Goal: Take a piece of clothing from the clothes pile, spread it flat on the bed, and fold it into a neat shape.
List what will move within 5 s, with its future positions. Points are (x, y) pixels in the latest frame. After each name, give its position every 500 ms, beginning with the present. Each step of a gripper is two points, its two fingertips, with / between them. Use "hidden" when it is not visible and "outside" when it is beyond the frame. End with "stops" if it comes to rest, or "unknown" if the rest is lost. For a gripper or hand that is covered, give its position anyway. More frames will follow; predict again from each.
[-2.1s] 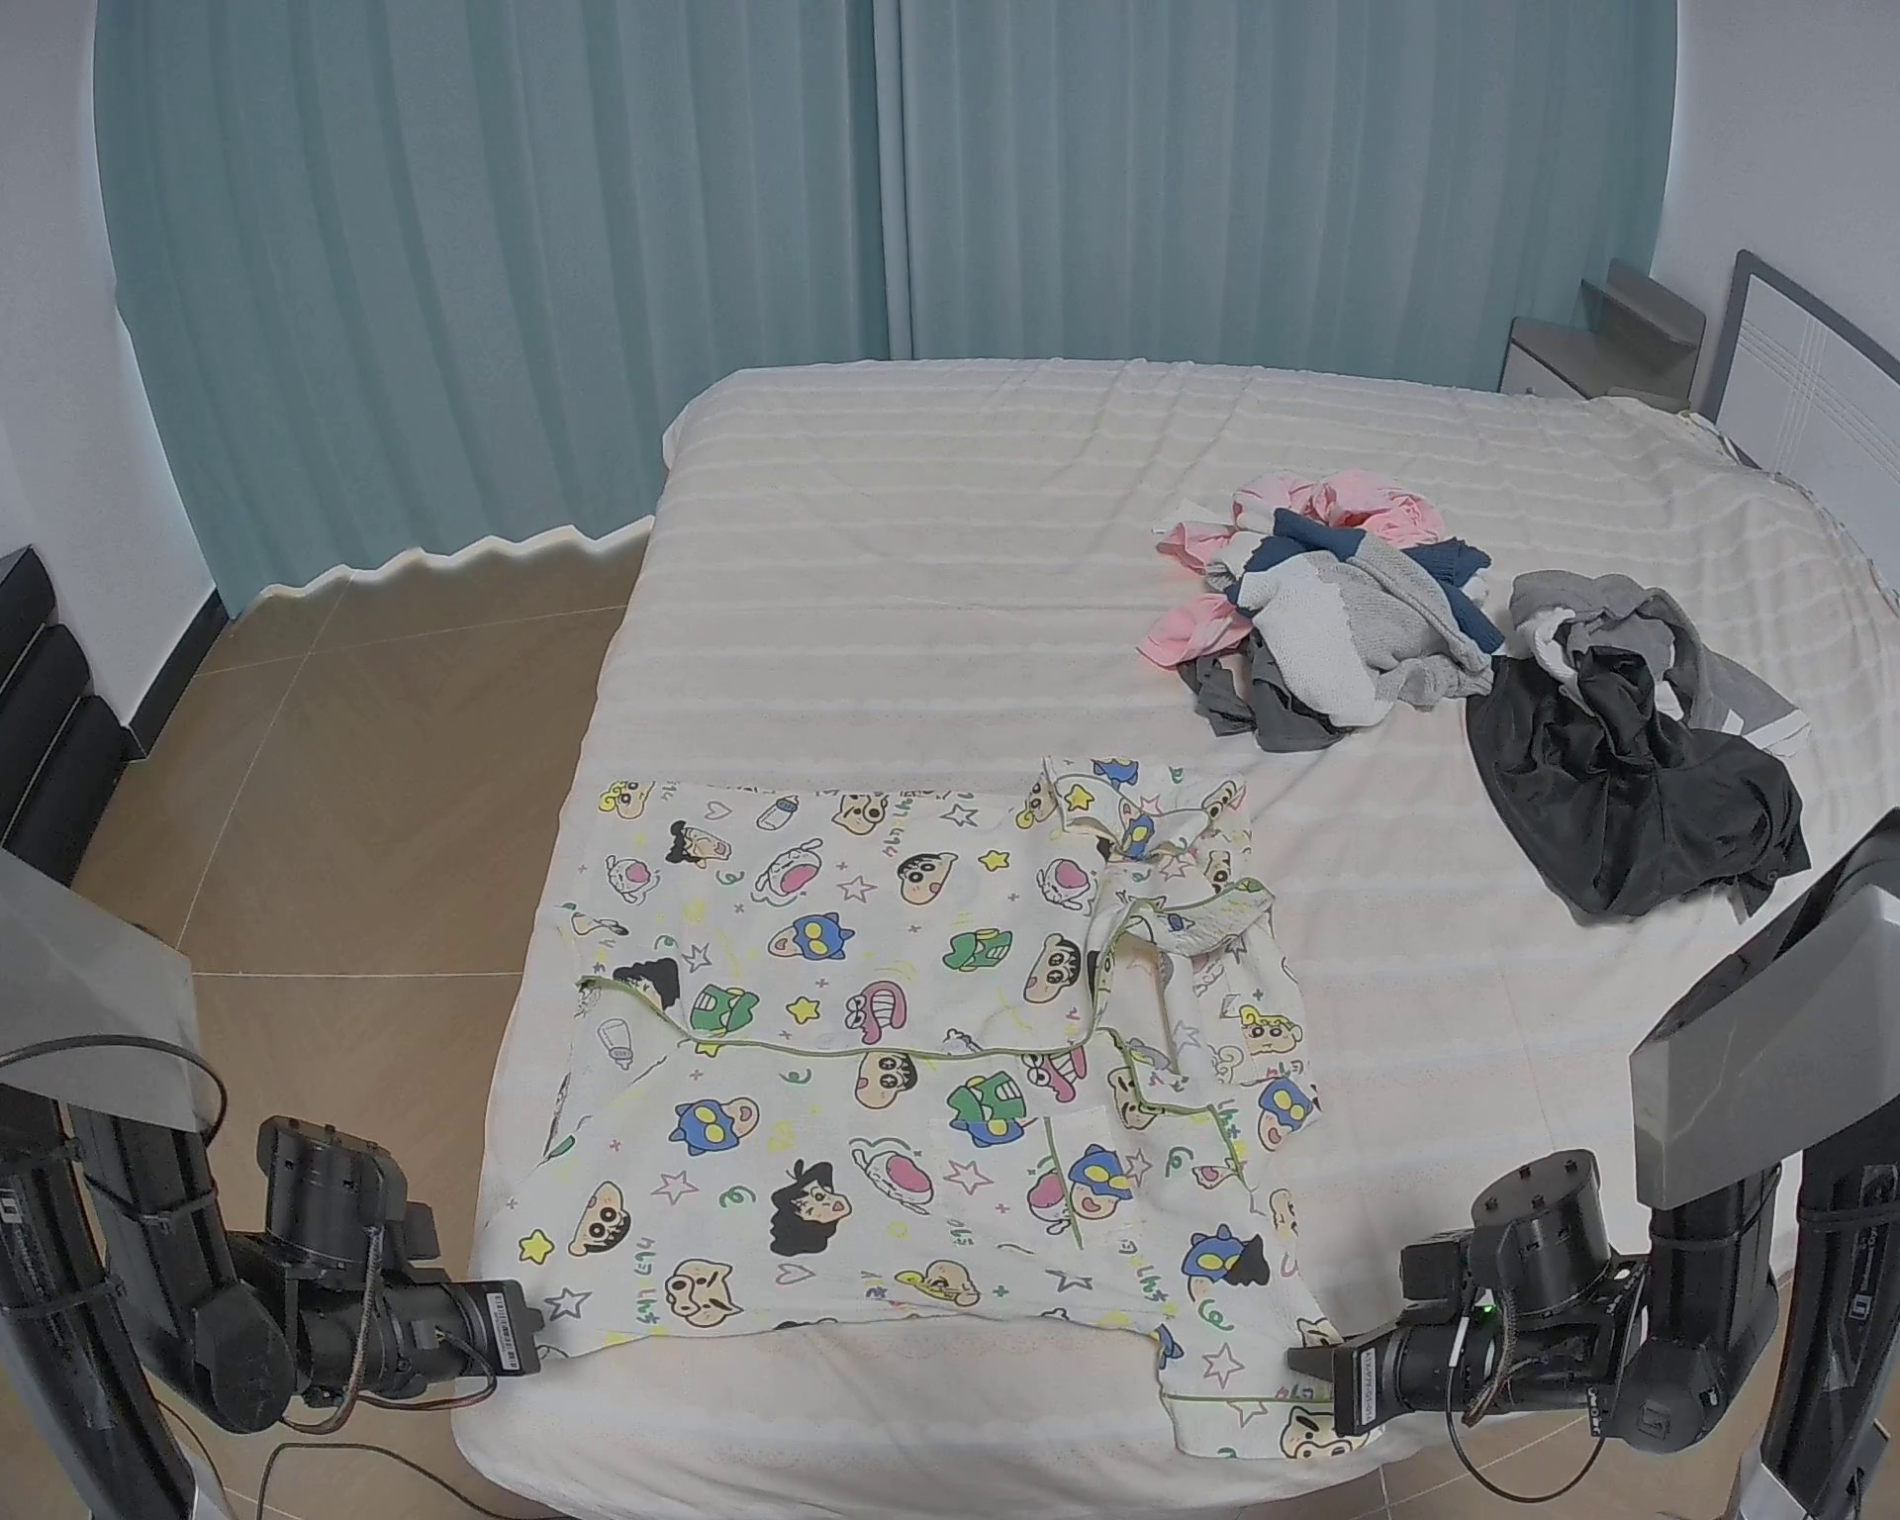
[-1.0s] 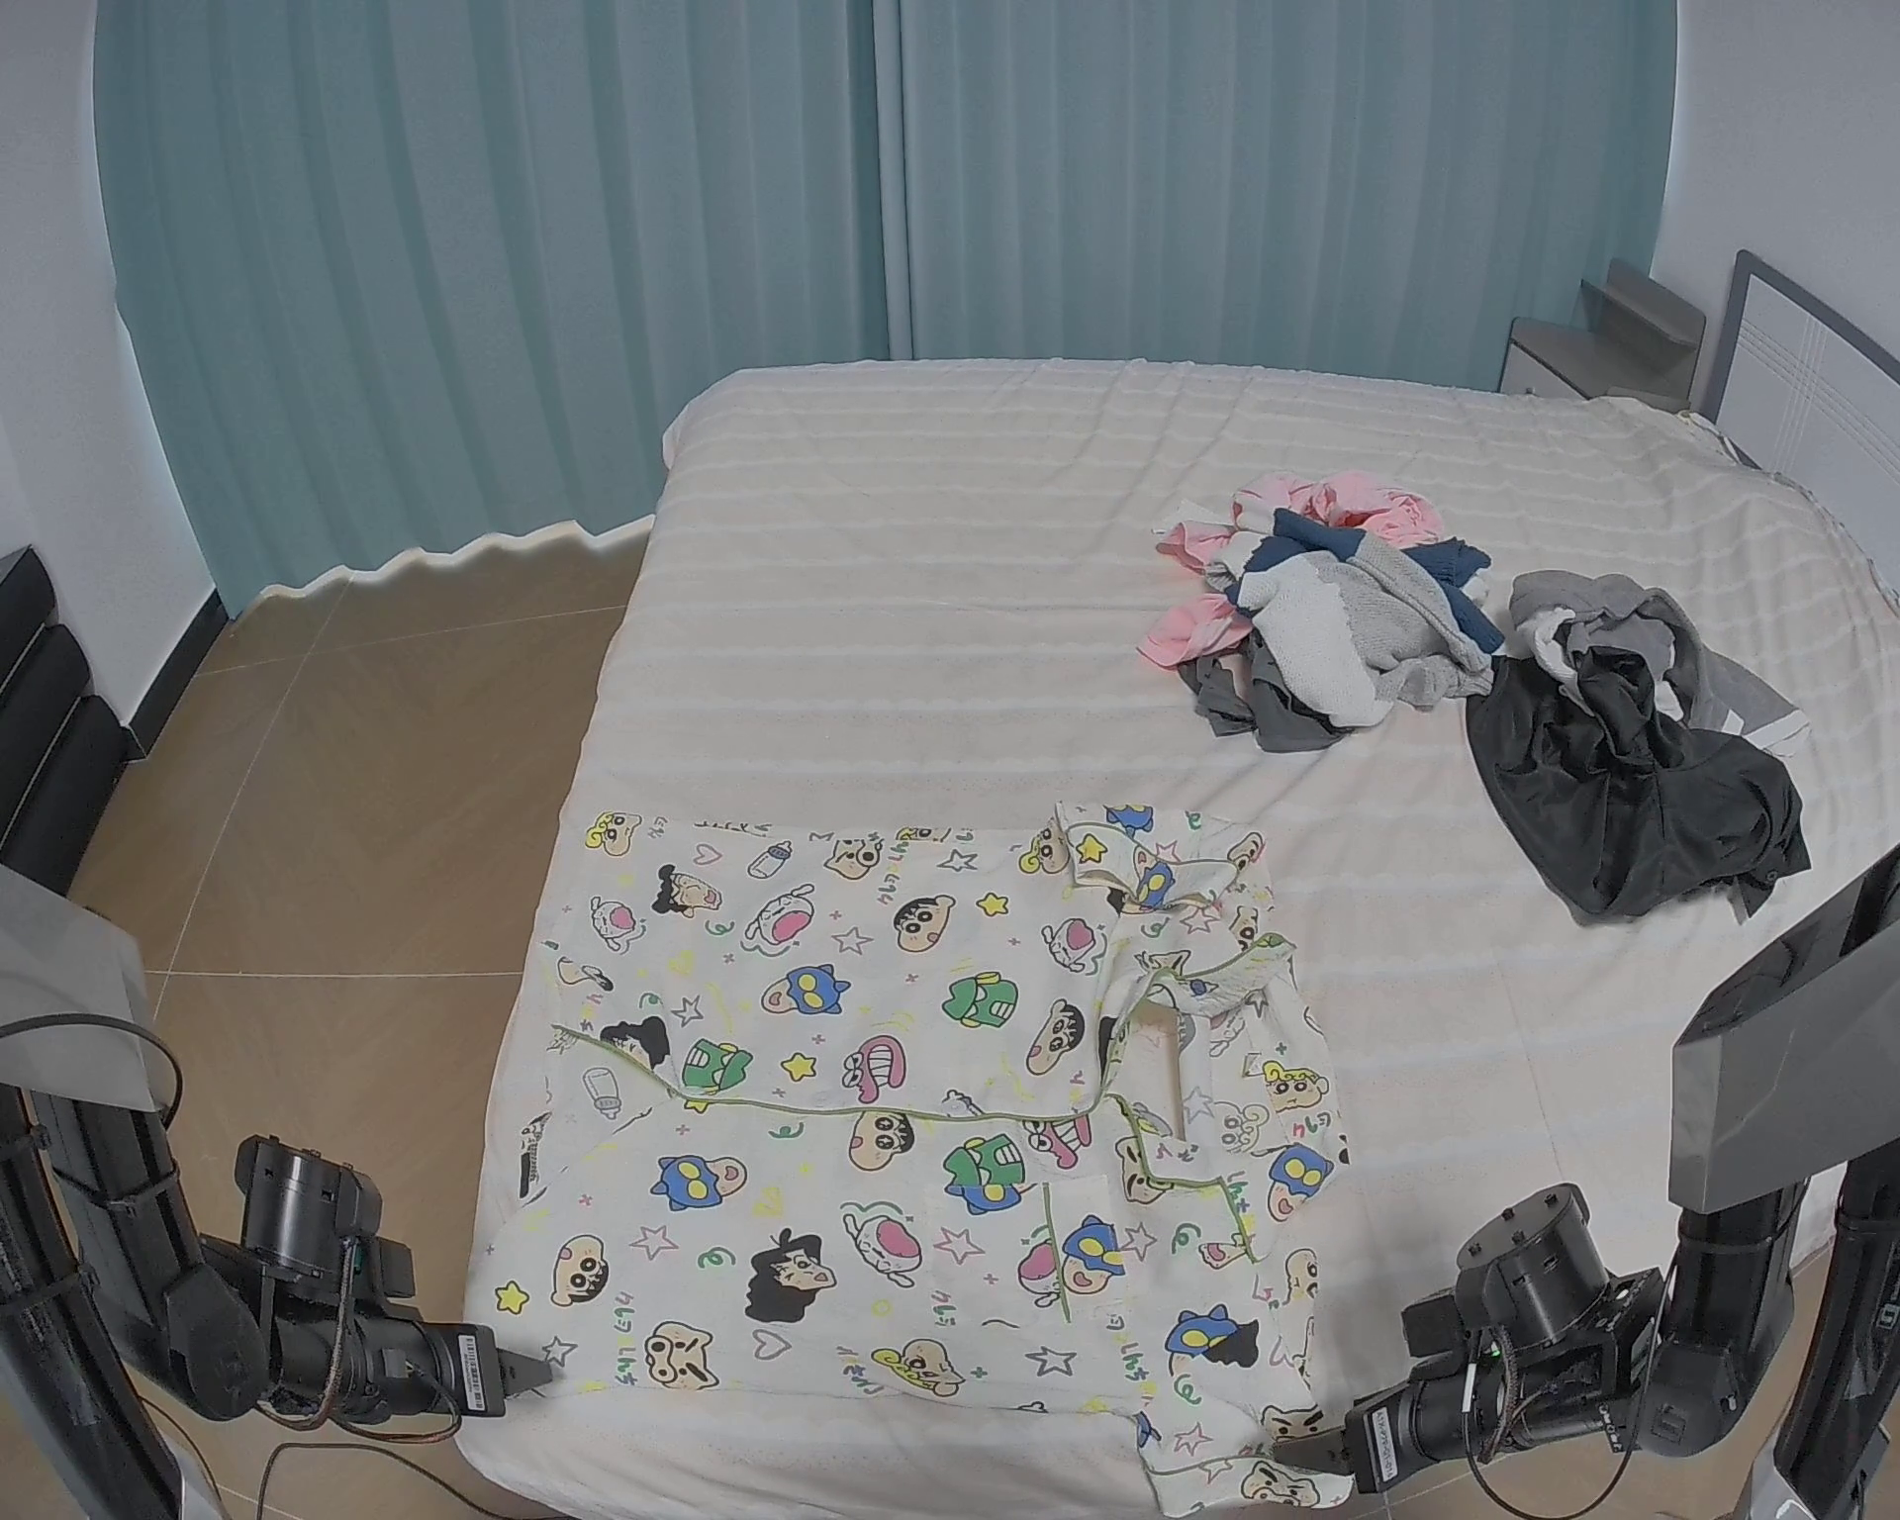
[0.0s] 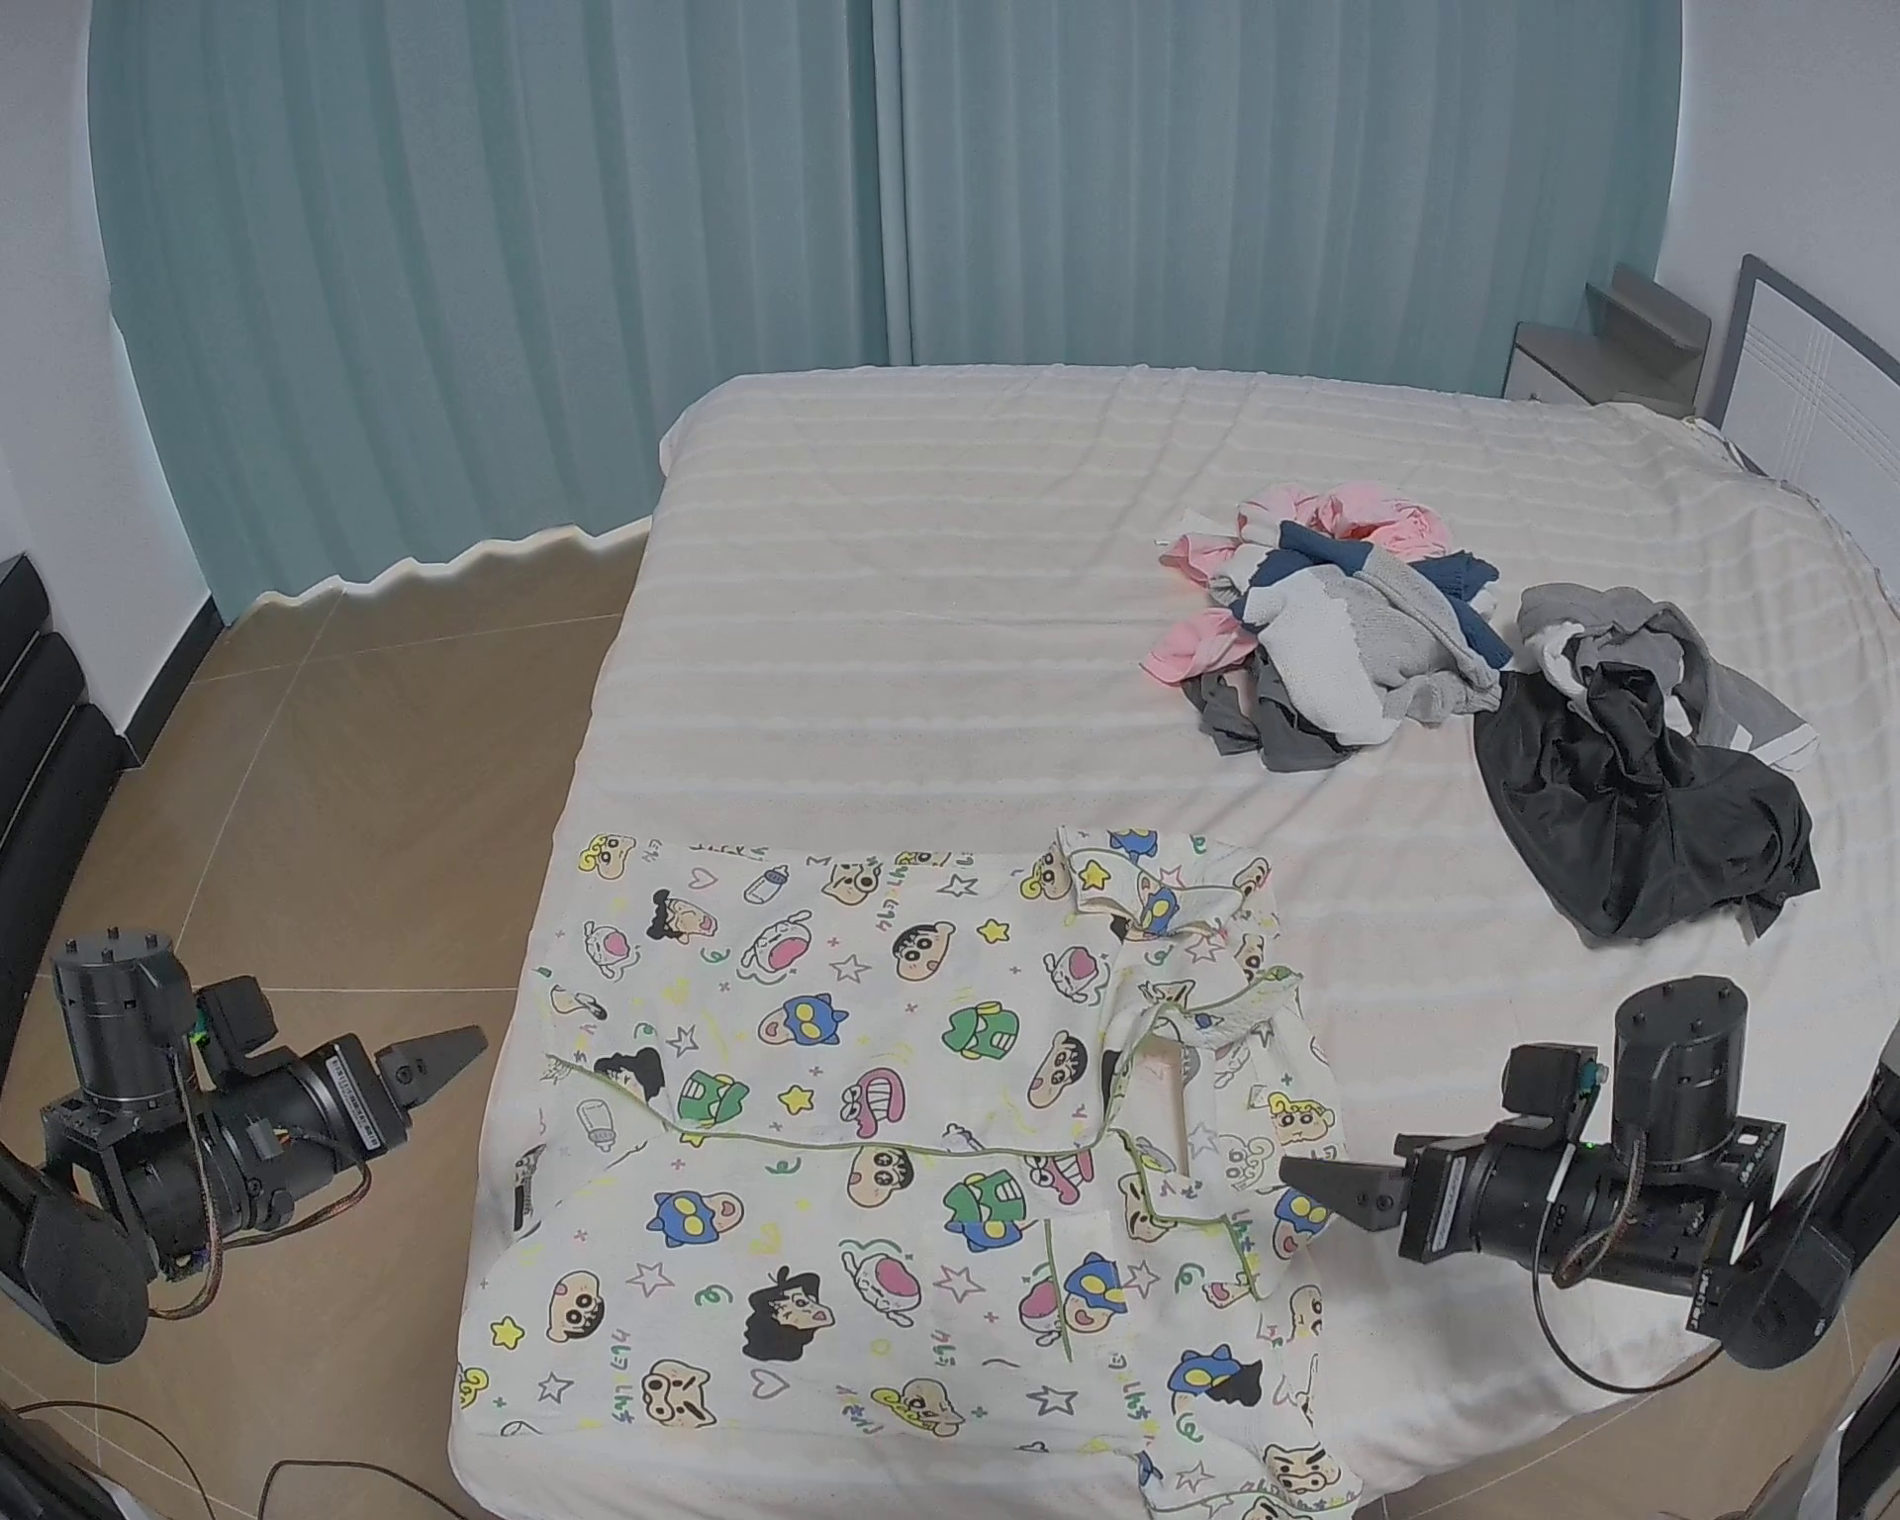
white cartoon-print pajama shirt: (914, 1164) (914, 1244) (914, 1247) (914, 1250) (914, 1253) (914, 1253) (914, 1253) (914, 1253) (920, 1238) (943, 1203) (947, 1199)
robot's left gripper: (374, 1086)/(470, 1038) (387, 1016)/(486, 962) (425, 1024)/(494, 923) (435, 1076)/(499, 975) (441, 1103)/(506, 1004) stops
robot's right gripper: (1287, 1149)/(1398, 1131) (1271, 1004)/(1379, 1020) (1174, 884)/(1276, 947) (1090, 952)/(1190, 1023) (1095, 884)/(1184, 966) (1145, 723)/(1223, 807) (1099, 868)/(1193, 943) (1093, 958)/(1192, 1024) (1134, 823)/(1221, 899) (1187, 730)/(1264, 810) (1193, 785)/(1287, 848)

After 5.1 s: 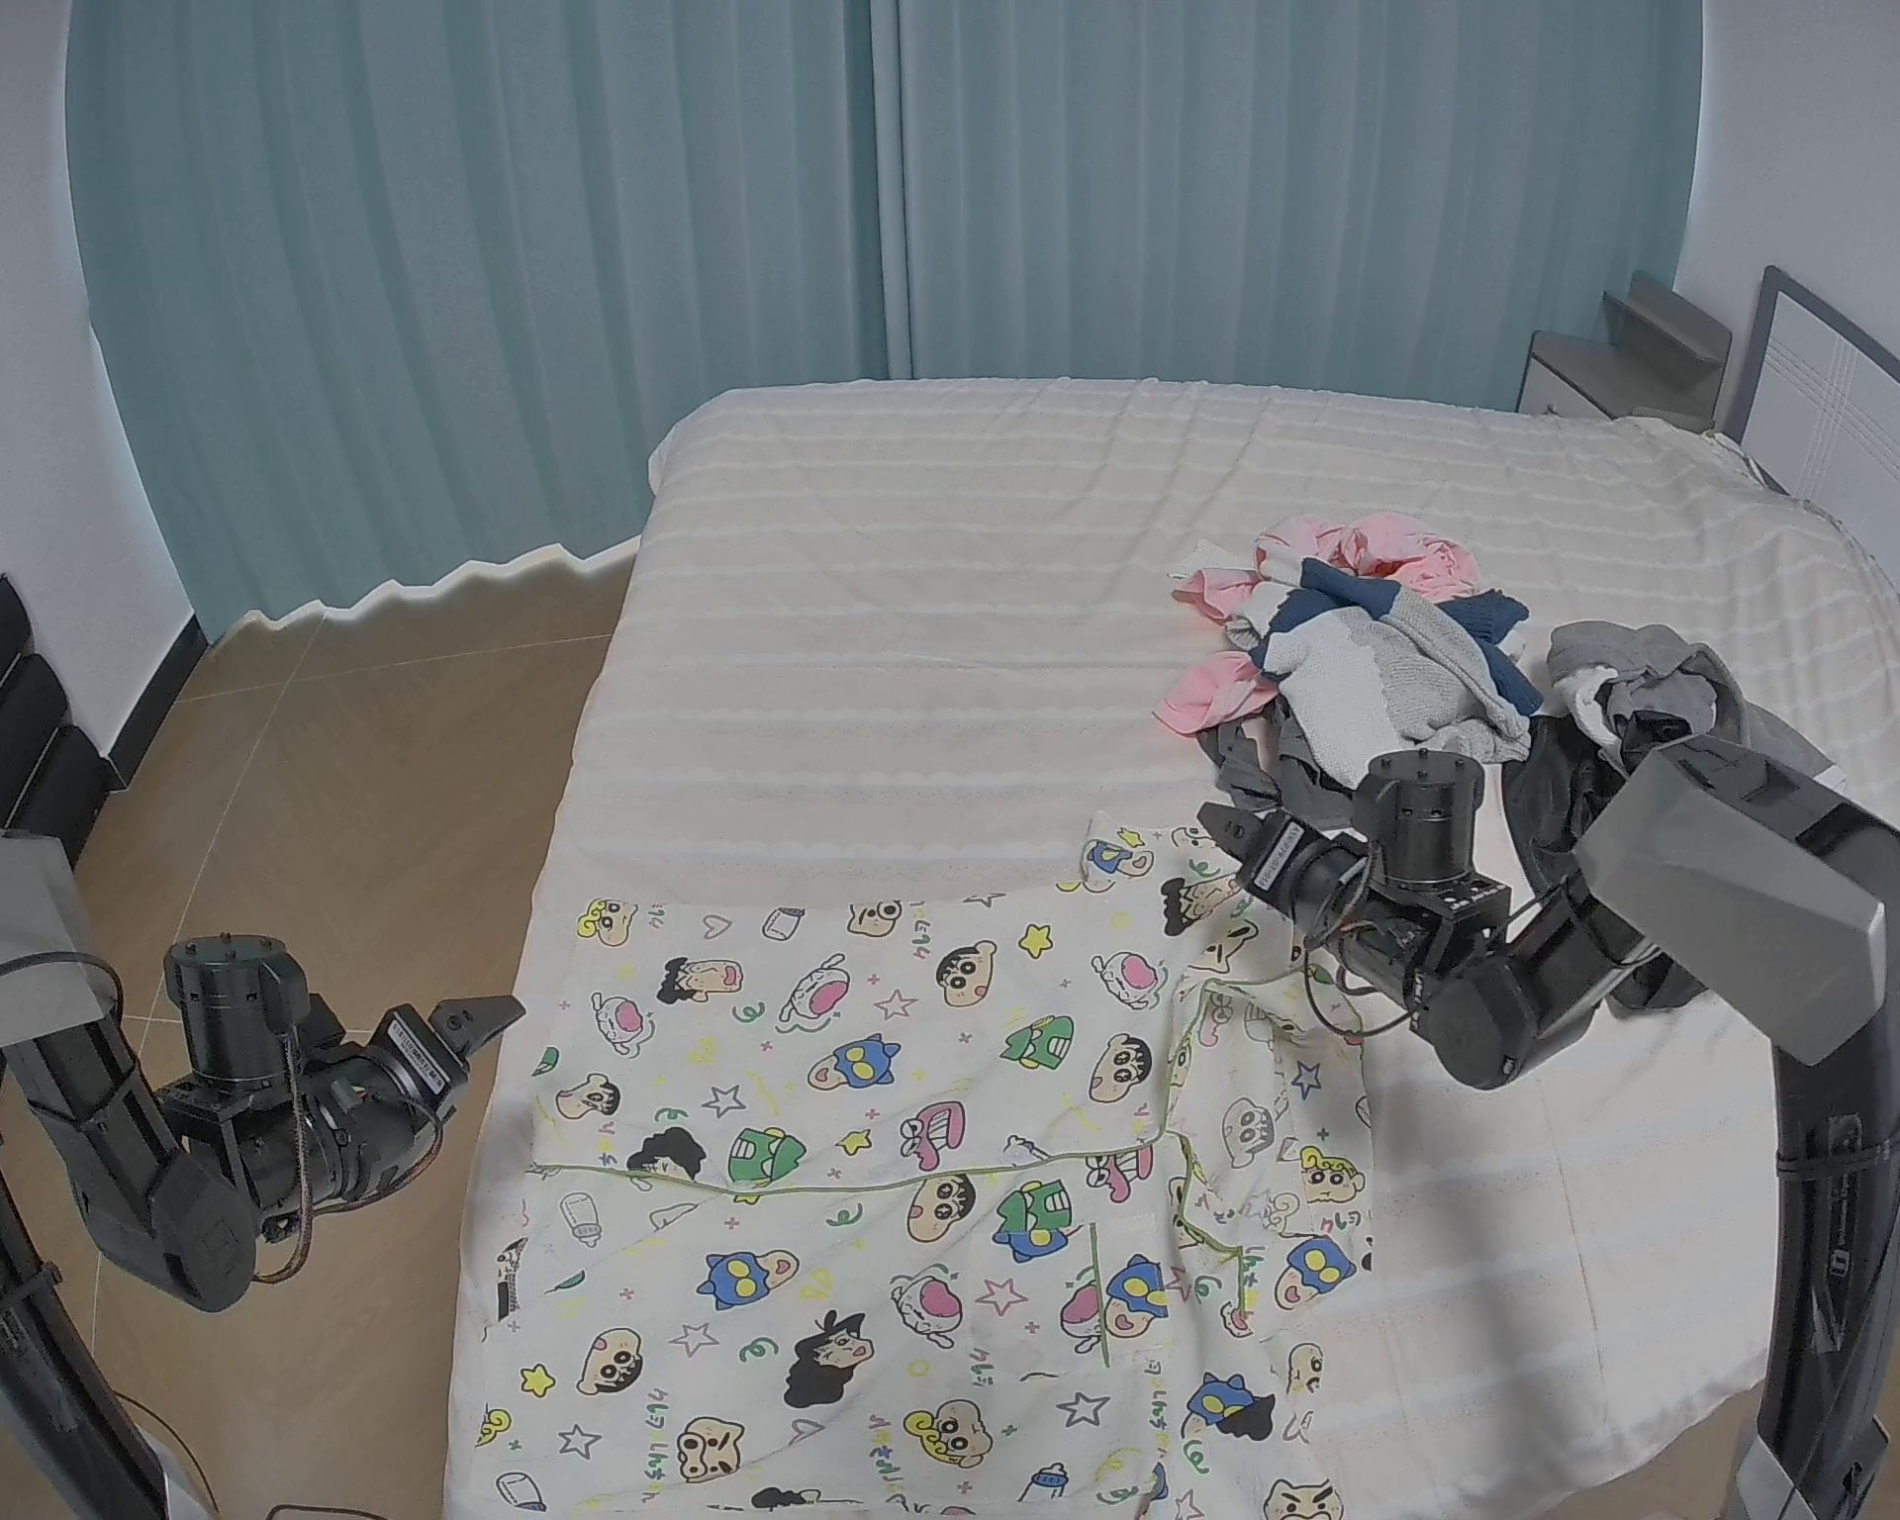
robot's left gripper: (443, 1101)/(507, 1007) (454, 1120)/(535, 1037) (473, 1139)/(550, 1062) (476, 1154)/(550, 1083) (479, 1163)/(553, 1093) stops
robot's right gripper: (1206, 800)/(1300, 862) (1283, 938)/(1384, 985) (1285, 963)/(1393, 957) (1243, 1030)/(1343, 960) (1234, 1002)/(1312, 952) (1315, 987)/(1318, 985) (1362, 1009)/(1366, 1007) (1399, 1003)/(1403, 1001) (1404, 1023)/(1407, 1022) (1391, 1035)/(1394, 1036) (1384, 985)/(1387, 987)

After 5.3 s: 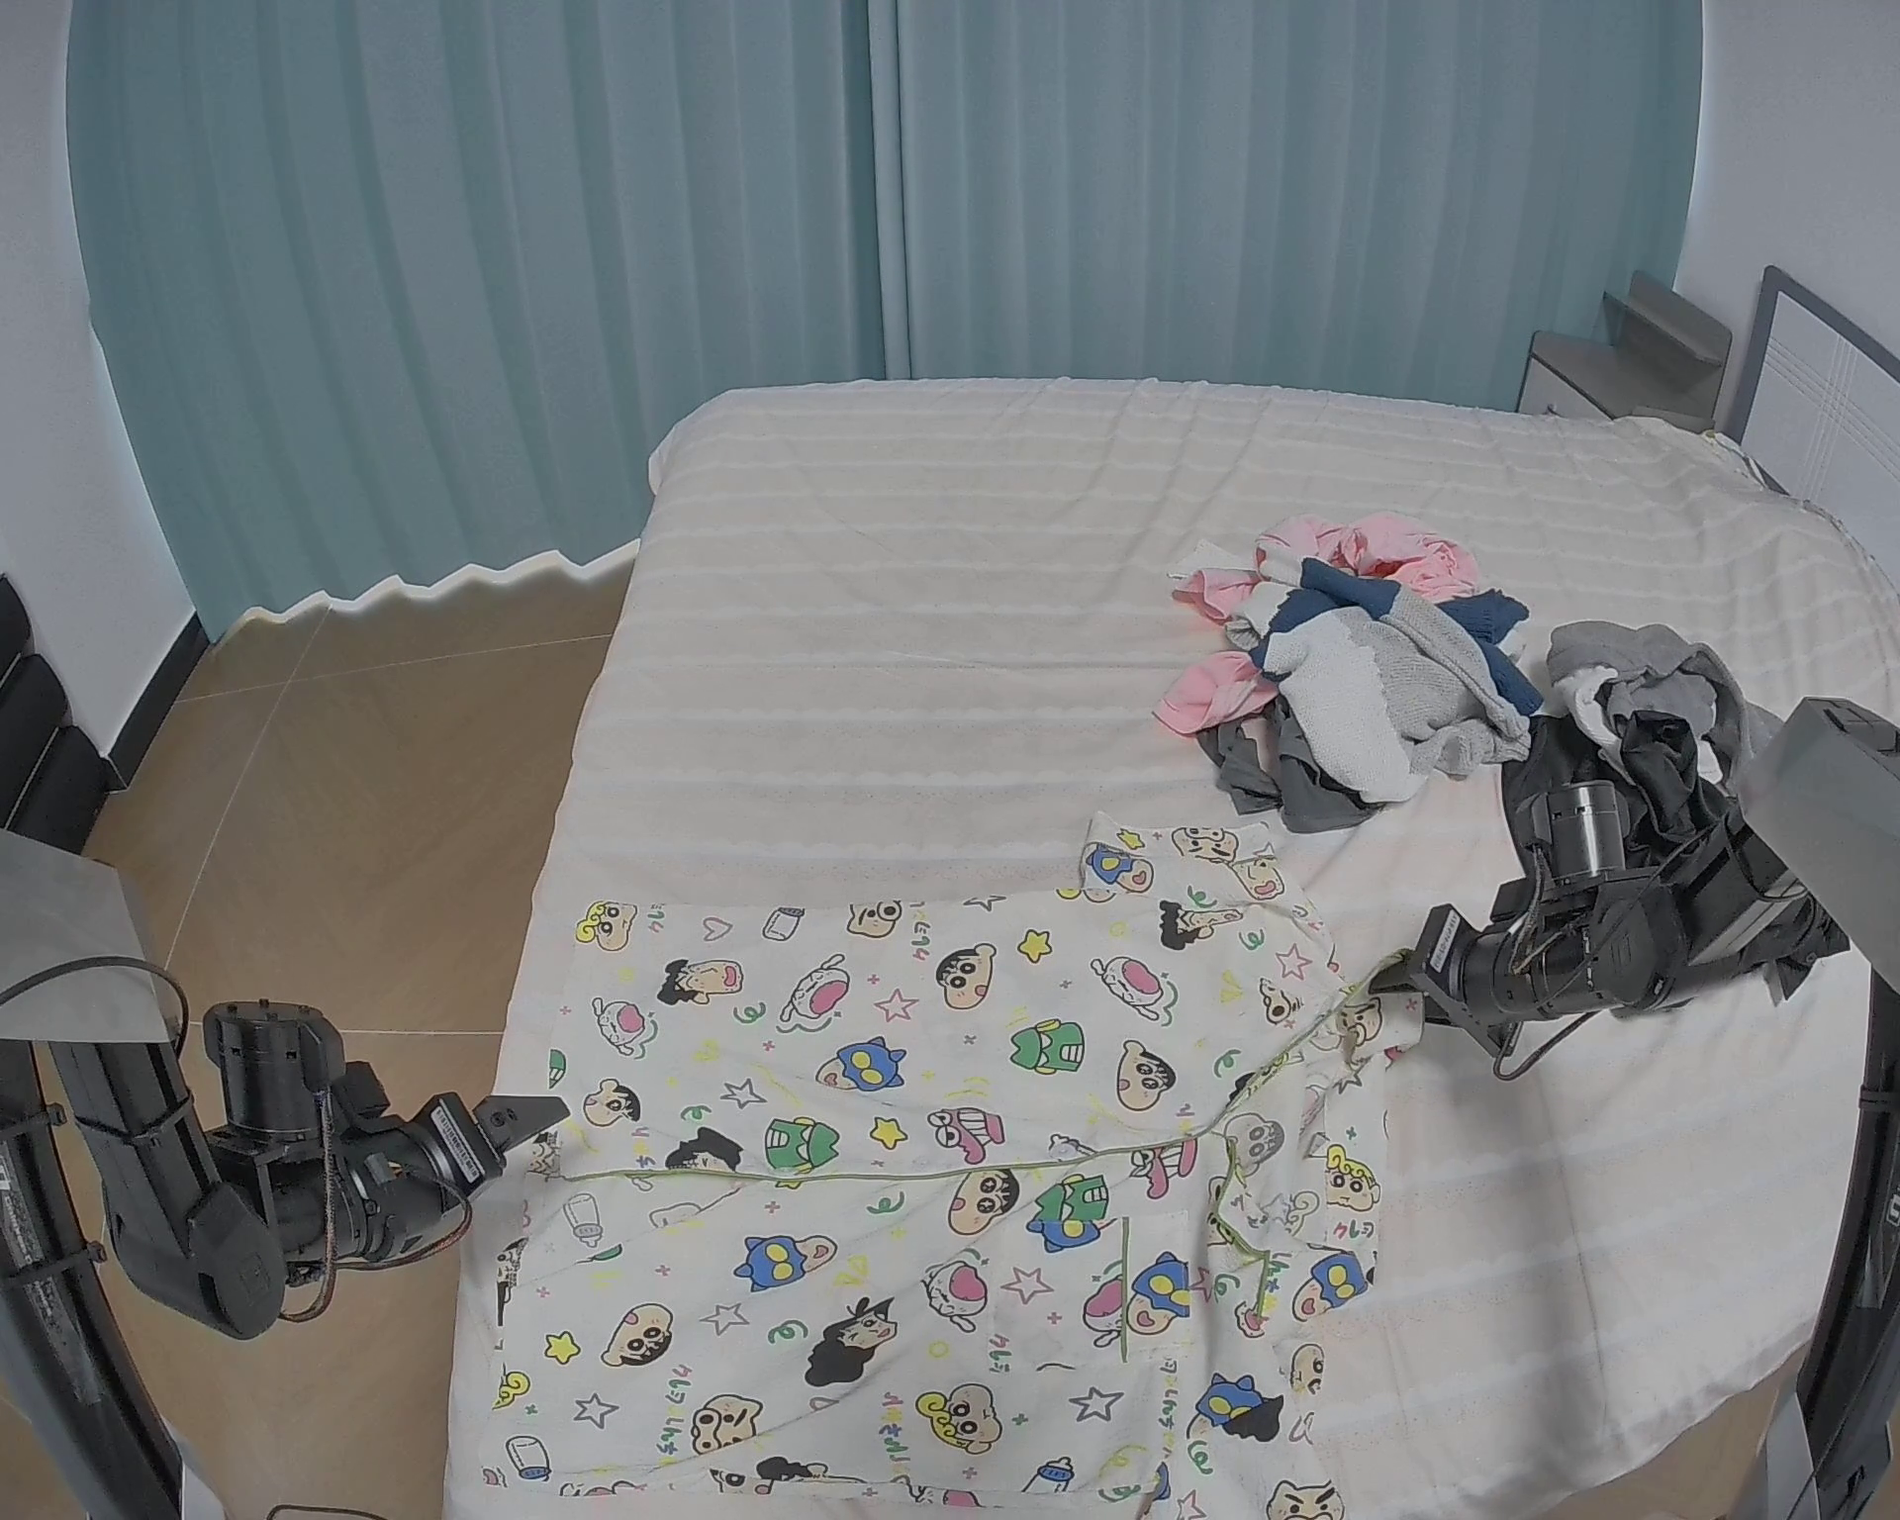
white cartoon-print pajama shirt: (965, 1194) (965, 1194) (965, 1194) (965, 1194) (967, 1193) (980, 1187) (993, 1183) (1000, 1183) (1003, 1177) (1000, 1129) (997, 1040)
robot's right gripper: (1371, 973)/(1395, 995) (1371, 1005)/(1460, 1054) (1317, 1081)/(1408, 1114) (1294, 1129)/(1387, 1155) (1335, 1123)/(1340, 1125) (1415, 1081)/(1419, 1084) (1464, 1058)/(1469, 1060) (1484, 1070)/(1491, 1072) (1442, 1075)/(1531, 1107) (1359, 1305)/(1465, 1296) (1282, 1287)/(1391, 1268)

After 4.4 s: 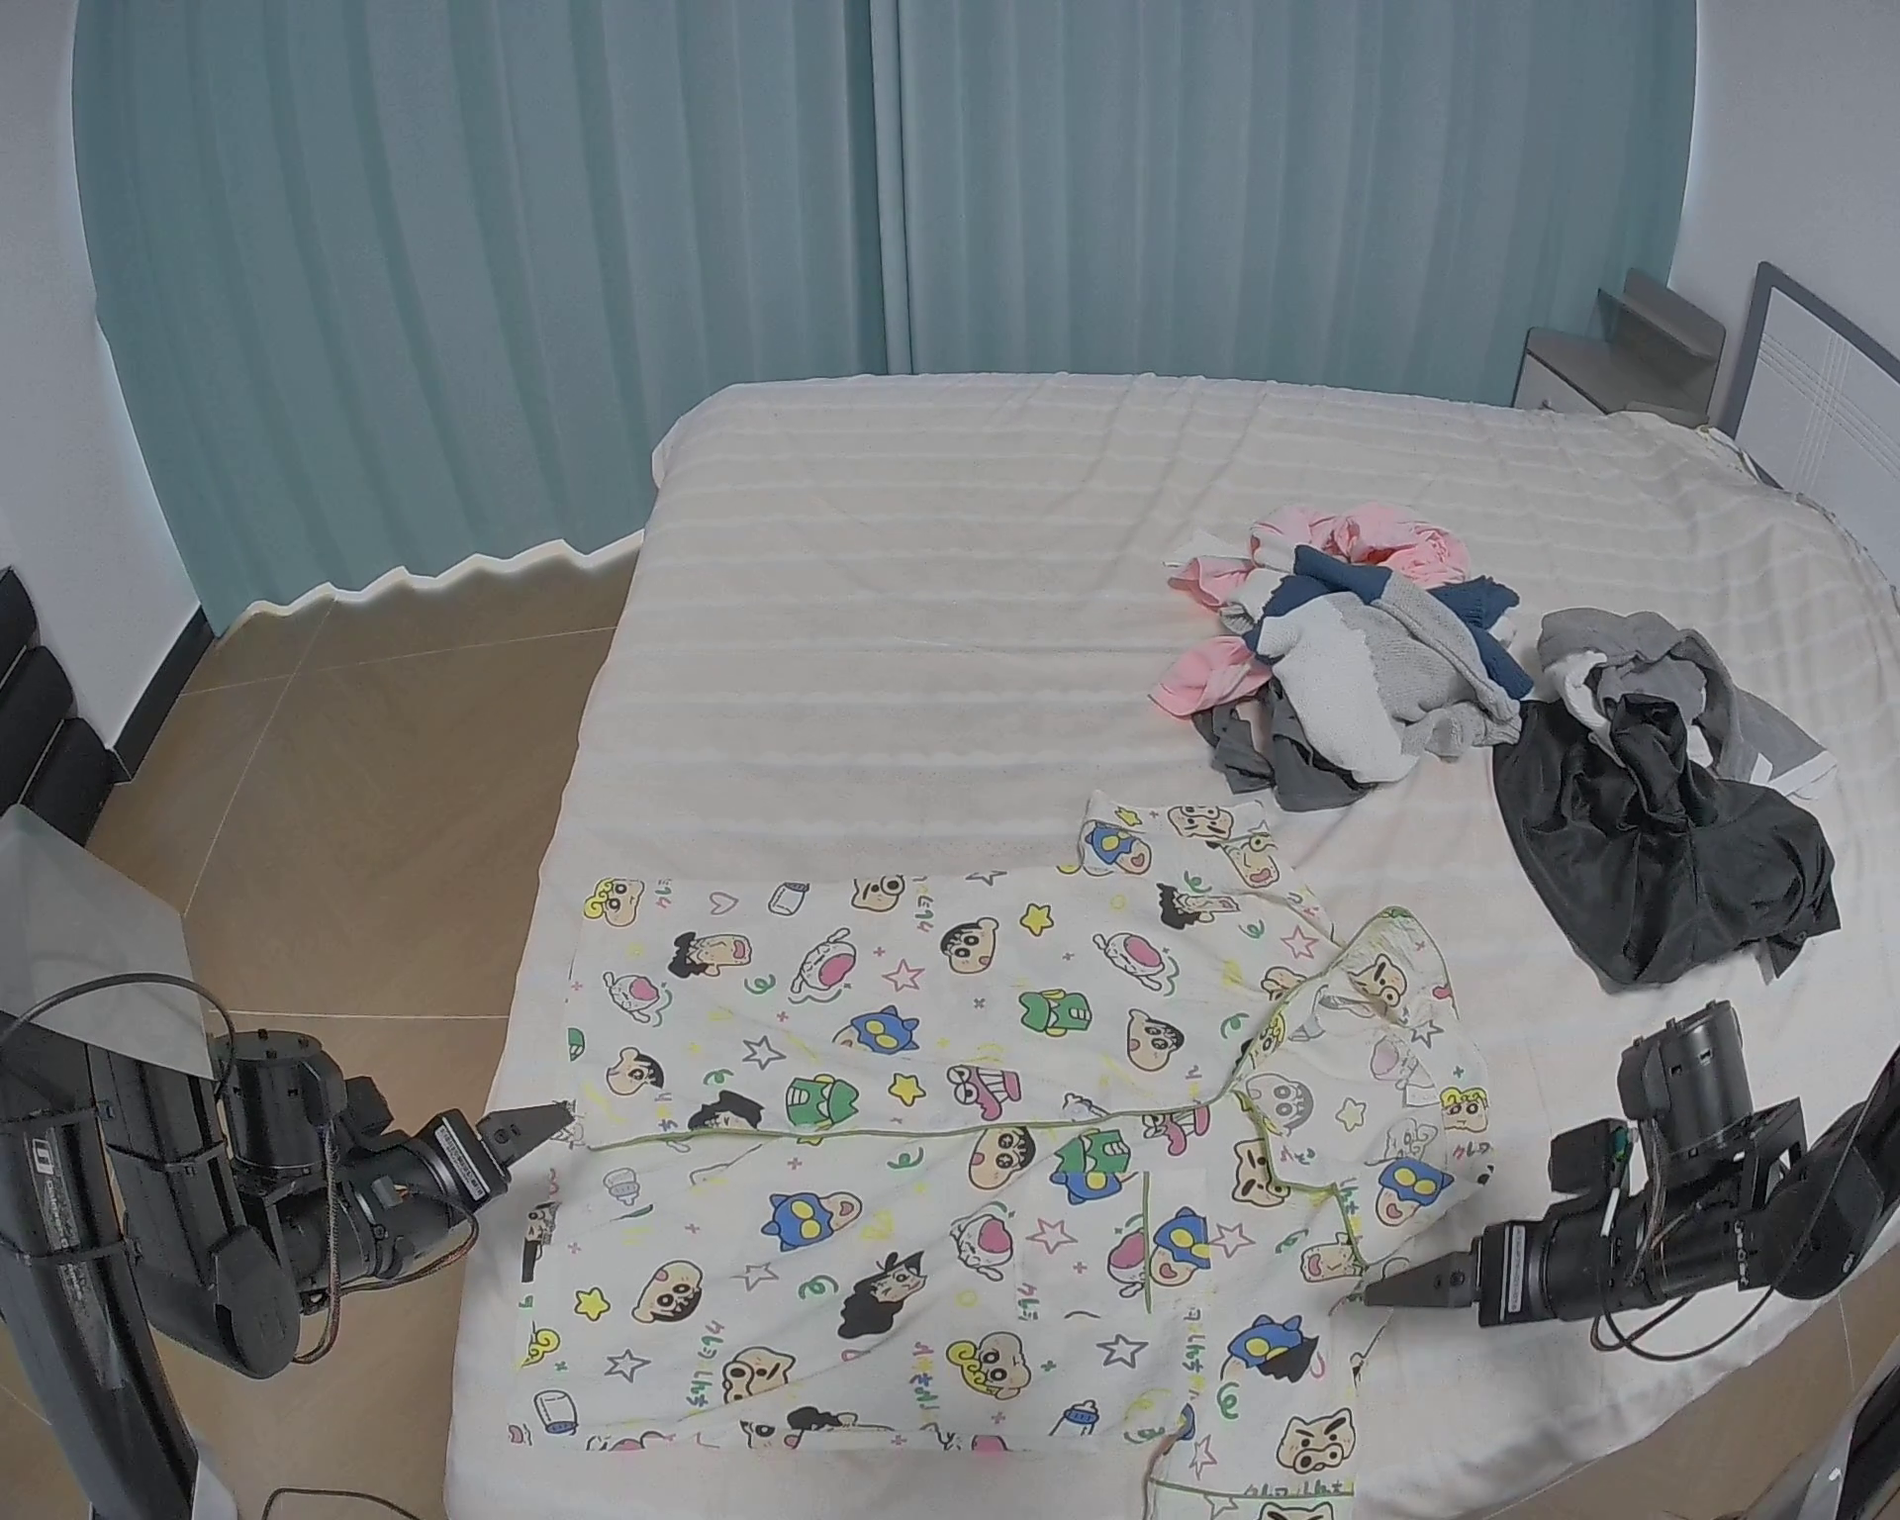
white cartoon-print pajama shirt: (1001, 1149) (997, 1048) (997, 1005) (997, 983) stops
robot's left gripper: (482, 1176)/(557, 1113) (483, 1186)/(558, 1123) (490, 1197)/(565, 1135) (491, 1197)/(566, 1134) (488, 1199)/(564, 1138) (497, 1228)/(576, 1168) (516, 1266)/(591, 1179) (556, 1211)/(633, 1119) (539, 1217)/(624, 1131) (556, 1210)/(640, 1128) (583, 1192)/(587, 1188)
robot's right gripper: (1368, 1278)/(1473, 1276) (1294, 1273)/(1402, 1256) (1247, 1347)/(1356, 1333) (1212, 1267)/(1312, 1287) (1251, 1264)/(1263, 1267) (1288, 1260)/(1294, 1262) (1323, 1225)/(1327, 1227) stops

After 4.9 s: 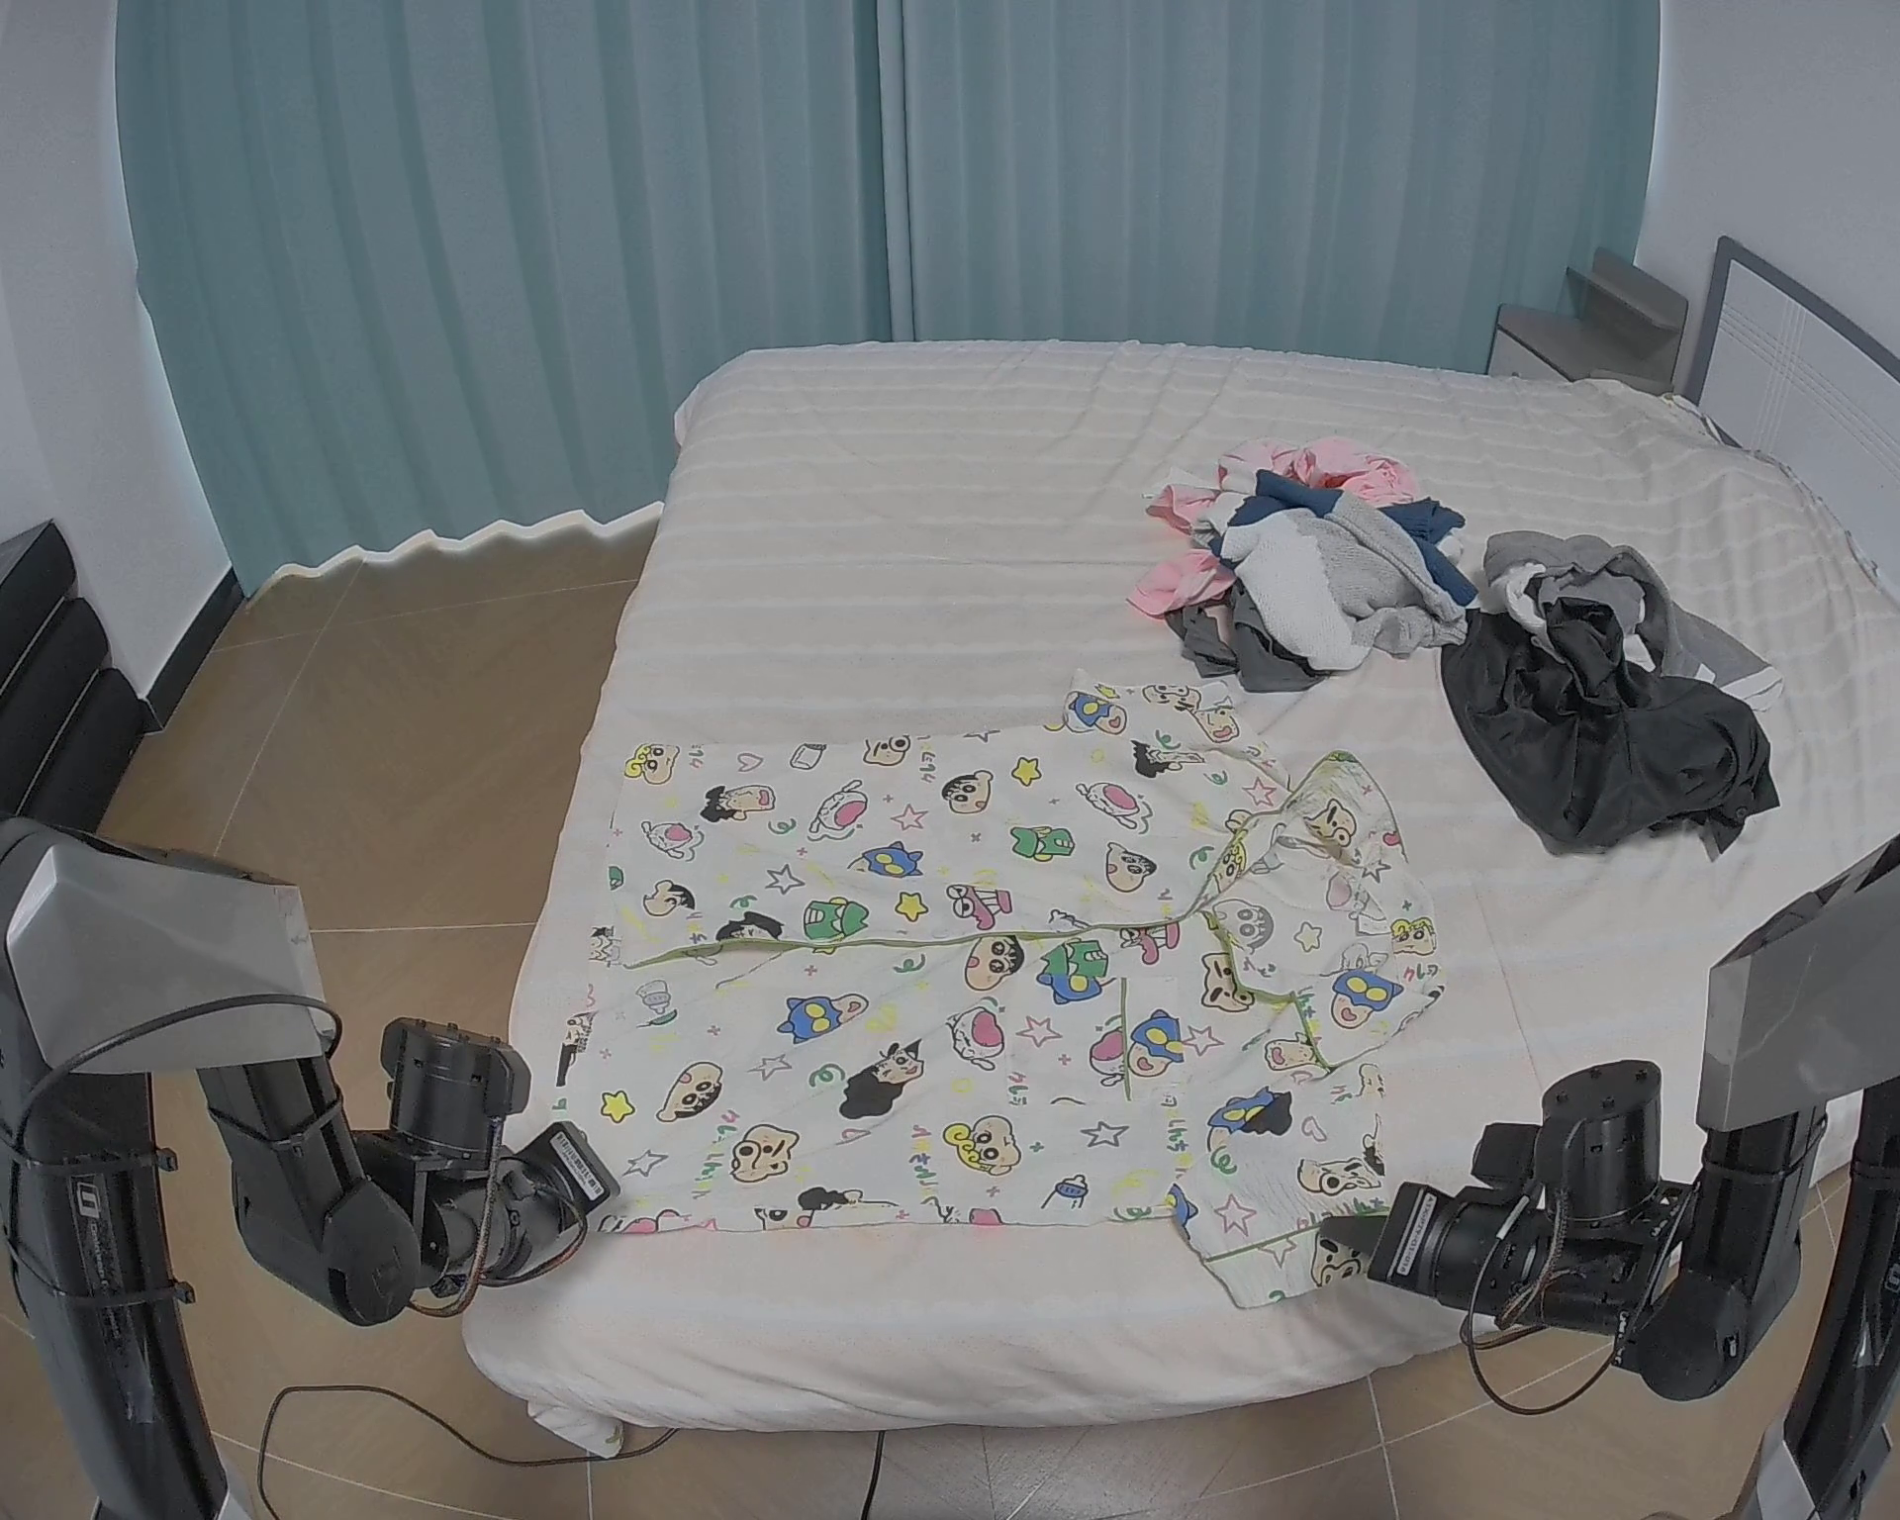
white cartoon-print pajama shirt: (997, 986) (988, 999) (980, 1025) (975, 1072) (971, 1064) (981, 1010) (990, 973) stops
robot's left gripper: (587, 1187)/(592, 1183) (564, 1207)/(569, 1204) (547, 1265)/(552, 1262) (543, 1362)/(549, 1360) (560, 1259)/(565, 1256) (565, 1063)/(570, 1060) (586, 985)/(591, 982) (553, 1020)/(624, 965) (492, 965)/(574, 879) (491, 1137)/(565, 1041) (493, 1141)/(560, 1053)
robot's right gripper: (1327, 1212)/(1332, 1214) (1342, 1235)/(1347, 1236) (1361, 1289)/(1367, 1290) (1387, 1335)/(1393, 1336) (1380, 1249)/(1385, 1250) (1378, 1080)/(1383, 1083) (1349, 1008)/(1353, 1011) (1309, 977)/(1359, 1013) (1337, 897)/(1409, 967) (1291, 1040)/(1379, 1076) (1268, 1066)/(1357, 1089)

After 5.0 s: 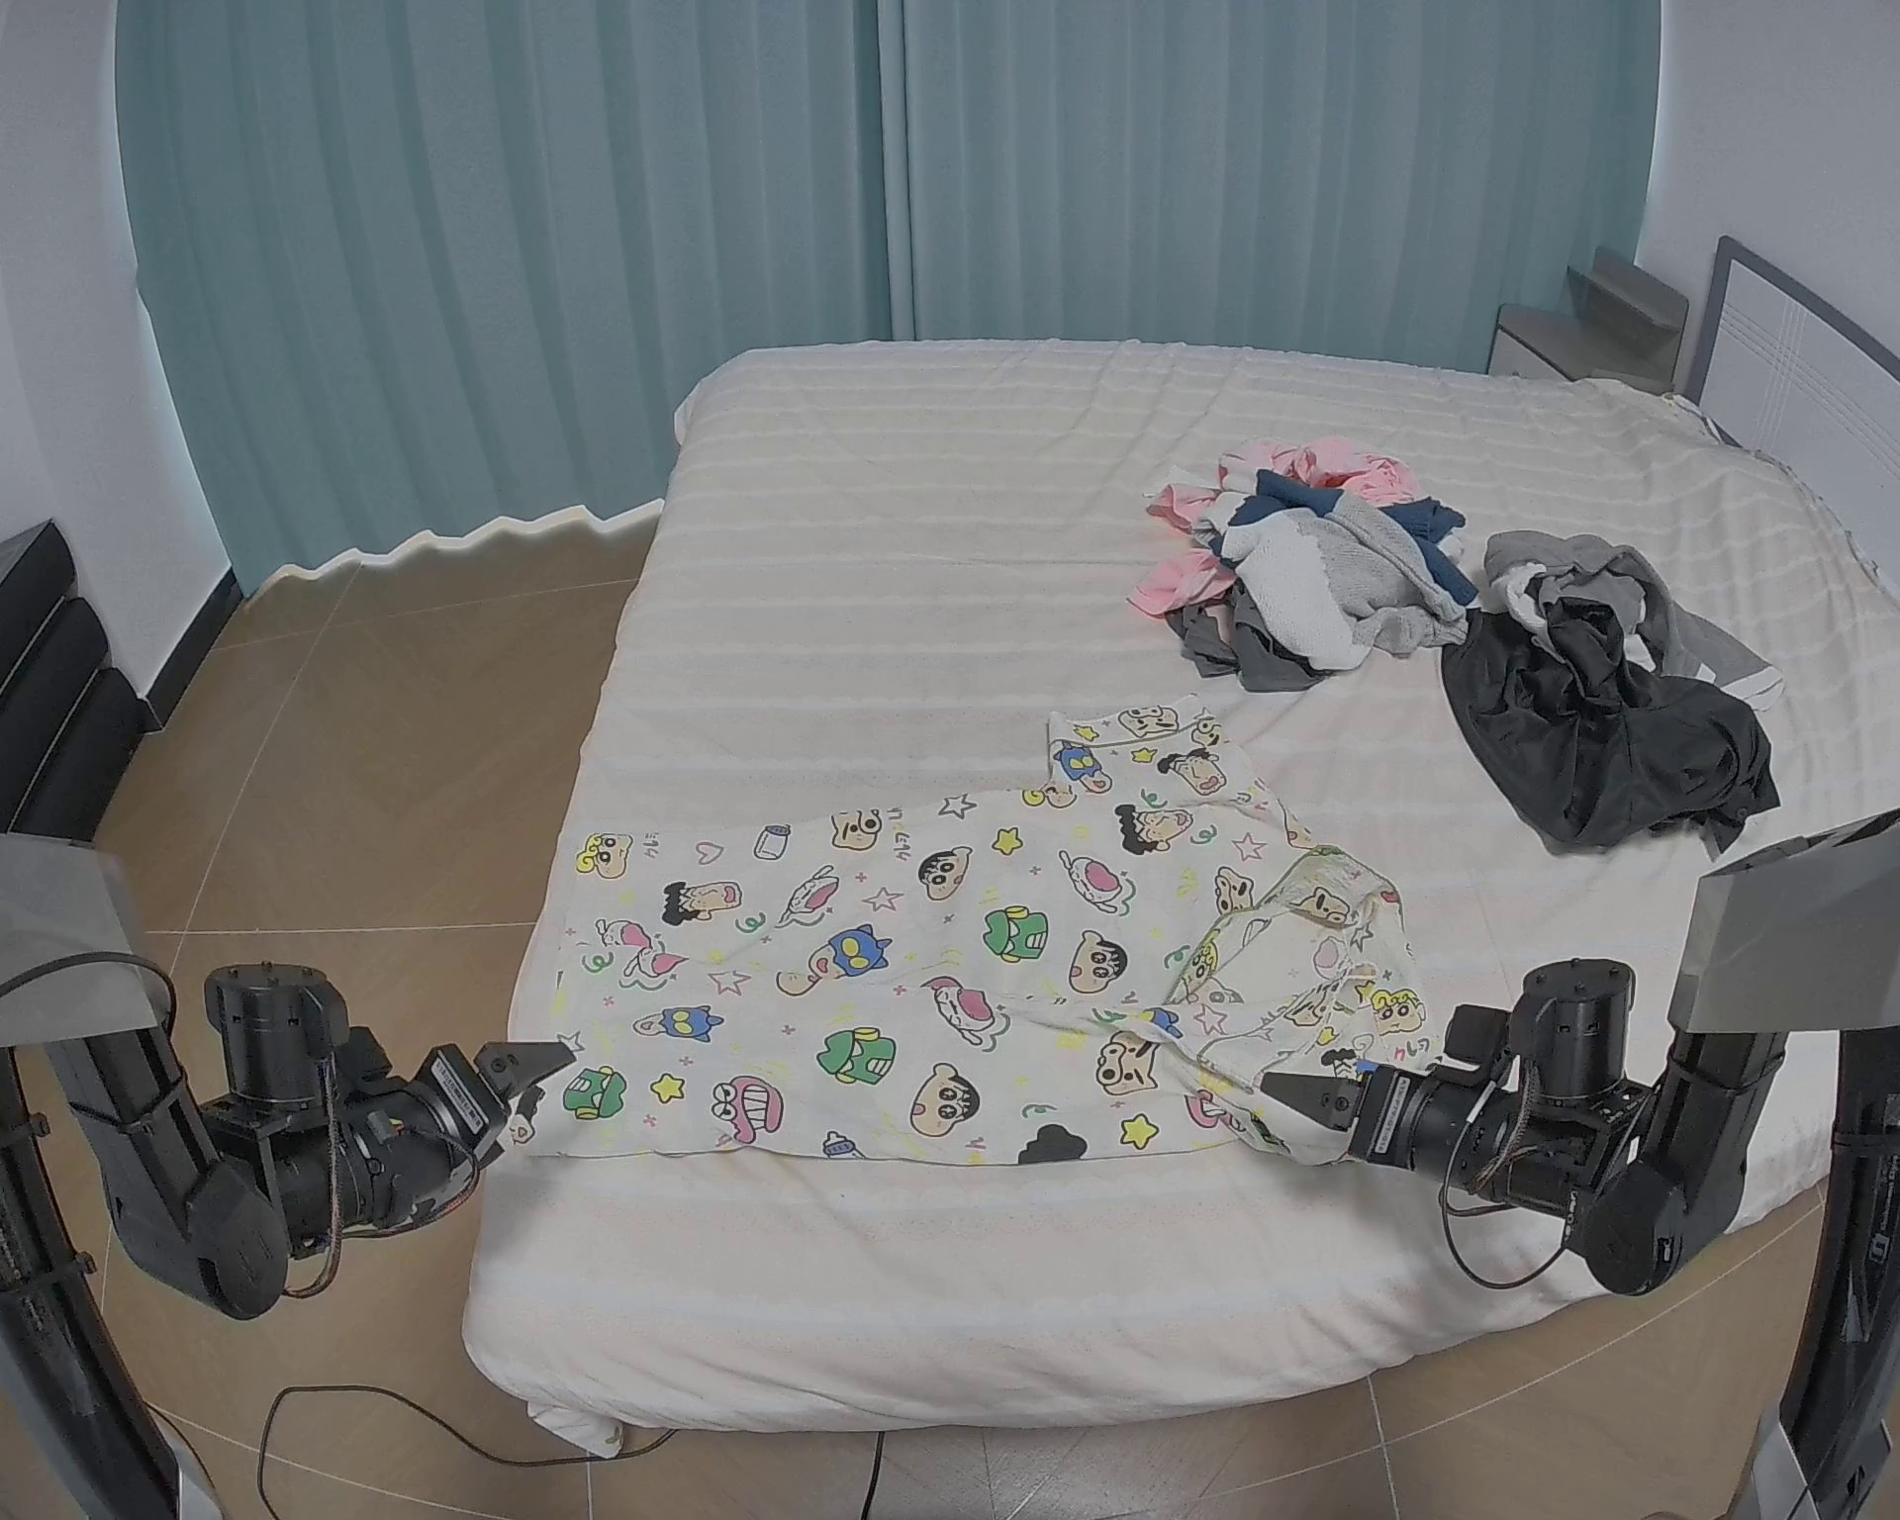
robot's left gripper: (493, 1141)/(560, 1053) (501, 1180)/(569, 1095) stops
robot's right gripper: (1268, 1066)/(1357, 1089) (1326, 1106)/(1329, 1106) (1369, 1103)/(1373, 1104) (1372, 1086)/(1375, 1087) (1316, 1076)/(1412, 1087) (1271, 1100)/(1367, 1111) (1329, 1122)/(1333, 1122) (1366, 1102)/(1371, 1103) (1381, 1083)/(1386, 1084) (1398, 1080)/(1403, 1080) (1365, 1052)/(1459, 1055)

